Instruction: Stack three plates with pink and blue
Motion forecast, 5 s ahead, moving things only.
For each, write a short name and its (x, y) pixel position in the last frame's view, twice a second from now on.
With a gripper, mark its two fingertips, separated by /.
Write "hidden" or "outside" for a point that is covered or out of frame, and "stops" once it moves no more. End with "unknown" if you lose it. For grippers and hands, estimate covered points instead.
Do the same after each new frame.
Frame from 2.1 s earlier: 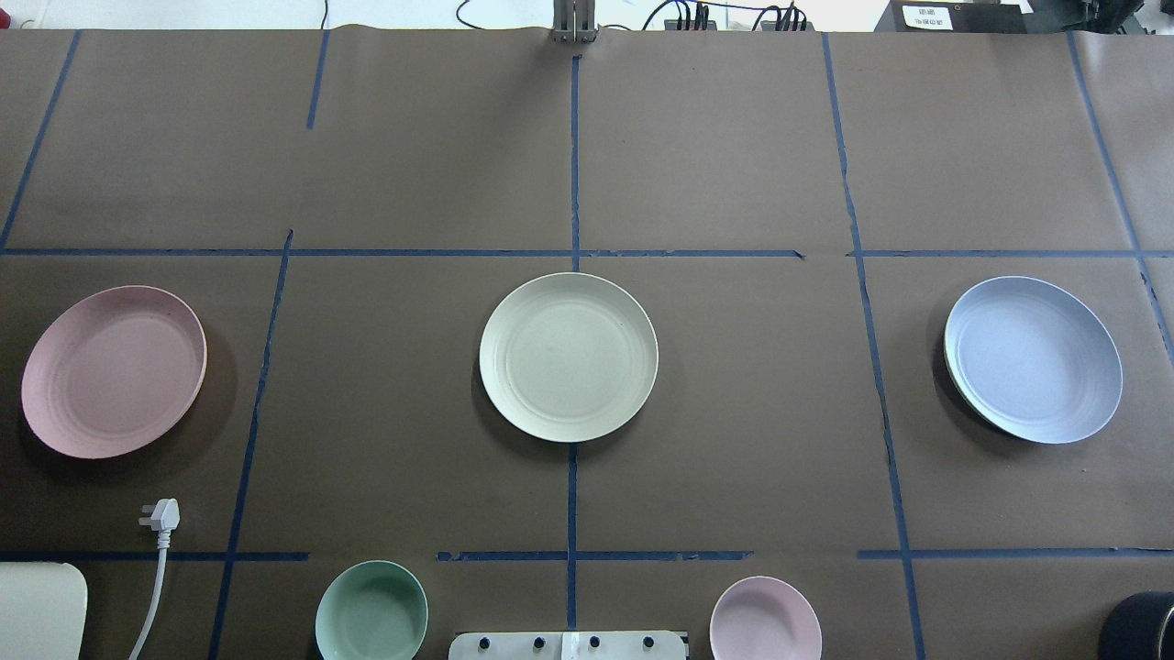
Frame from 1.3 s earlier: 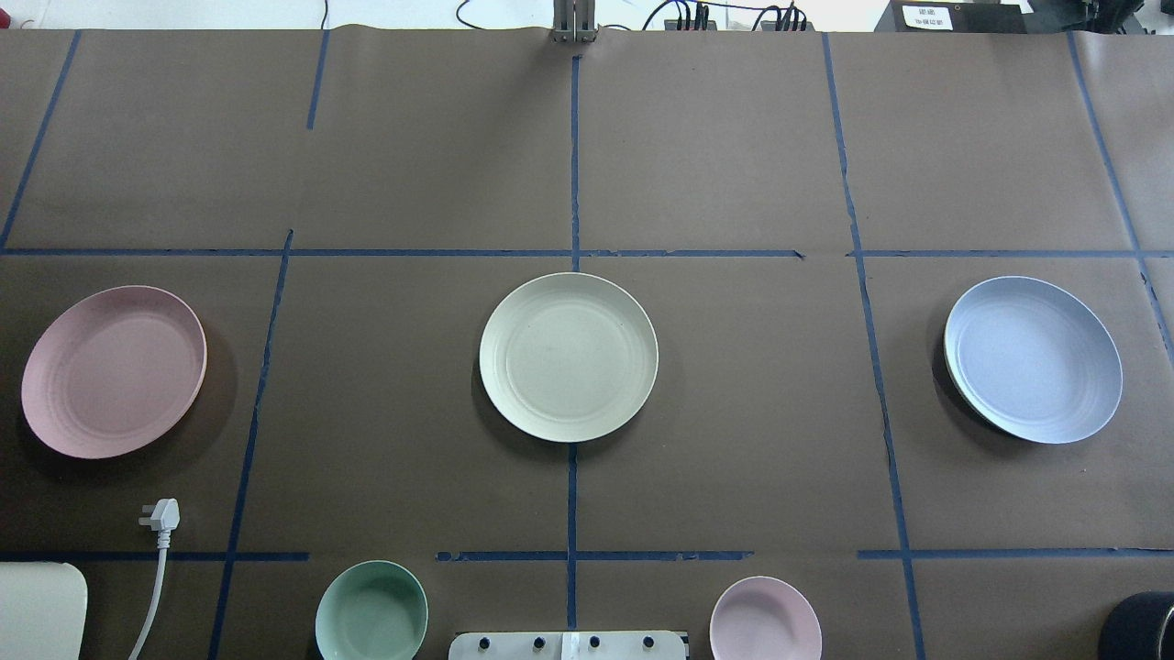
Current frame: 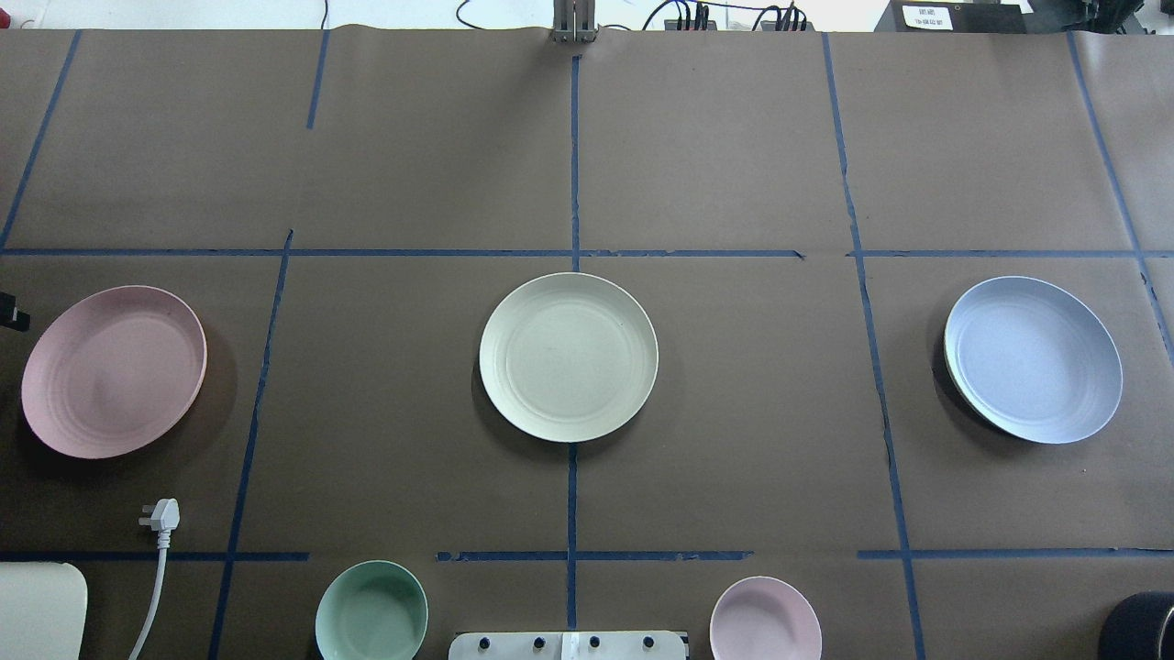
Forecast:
pink plate: (114, 370) (114, 370) (107, 369) (108, 366) (117, 358) (194, 277) (346, 263) (529, 305) (565, 344) (569, 354) (569, 354)
robot's left gripper: outside/(24, 324) (3, 364)/(66, 356) (34, 373)/(72, 369) (35, 384)/(39, 383) (24, 369)/(27, 369) (128, 279)/(131, 277) (354, 285)/(357, 284) (468, 347)/(470, 346) (479, 373)/(490, 366) (438, 364)/(488, 334) (369, 346)/(437, 315)

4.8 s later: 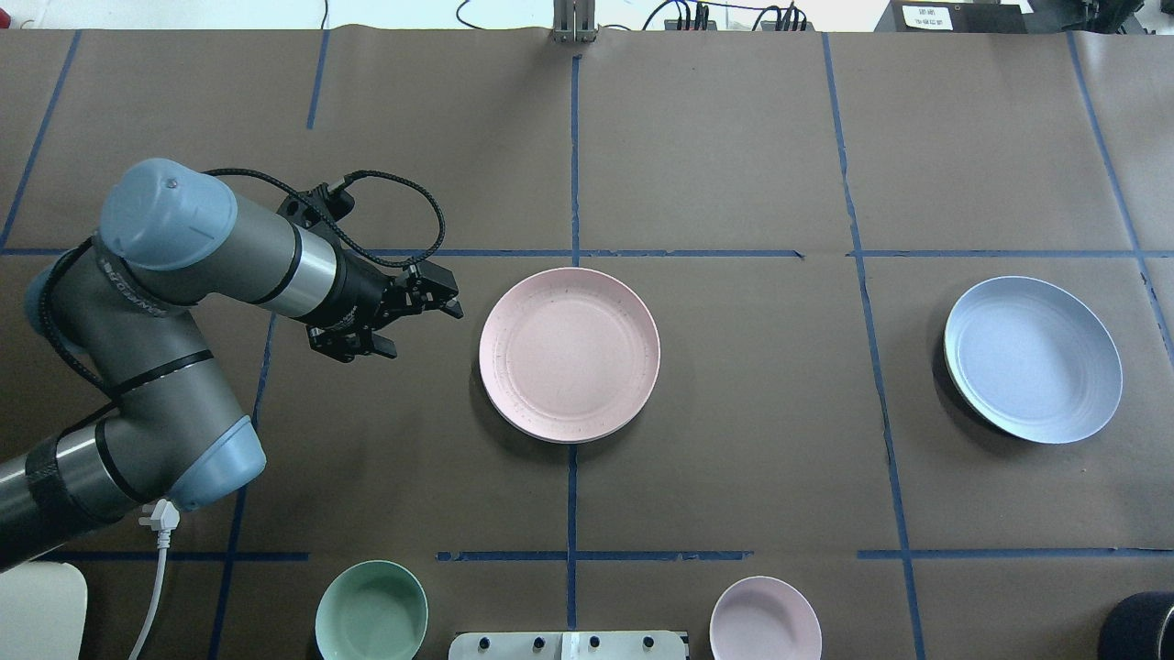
blue plate: (1033, 359) (1033, 359) (1033, 359) (1033, 359) (1031, 358) (1012, 333) (954, 269) (841, 274) (716, 295) (592, 317) (562, 333)
robot's left gripper: (401, 350)/(462, 314) (322, 351)/(398, 326) (240, 347)/(321, 329) (212, 337)/(294, 320) (192, 335)/(274, 319) (87, 312)/(172, 316) outside outside stops
robot's right gripper: outside (1147, 335)/outside (1082, 361)/(1139, 371) (1086, 370)/(1128, 378) (1109, 365)/(1113, 366) (1081, 329)/(1084, 329) (974, 233)/(977, 234) (786, 230)/(789, 232) (660, 319)/(664, 320) (649, 342)/(652, 343) (651, 341)/(673, 348)

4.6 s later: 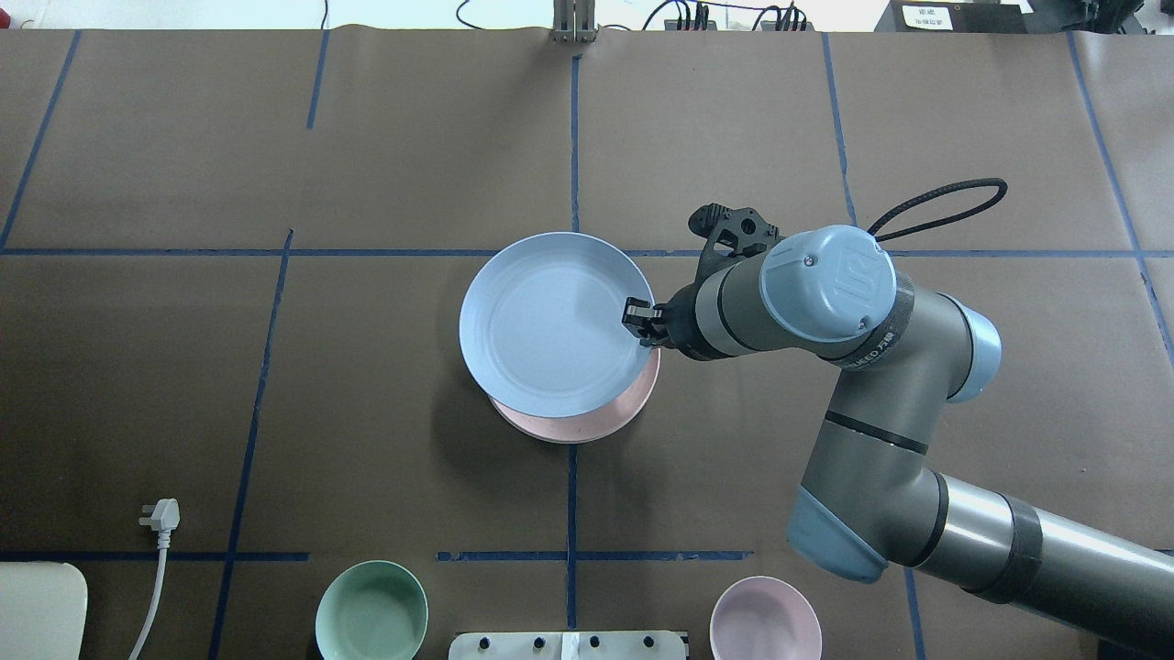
blue plate: (558, 323) (563, 337) (569, 350) stops
robot's right gripper: (651, 343)/(655, 344) (645, 338)/(684, 350) (707, 300)/(779, 317) (963, 249)/(1038, 237) outside outside outside outside stops

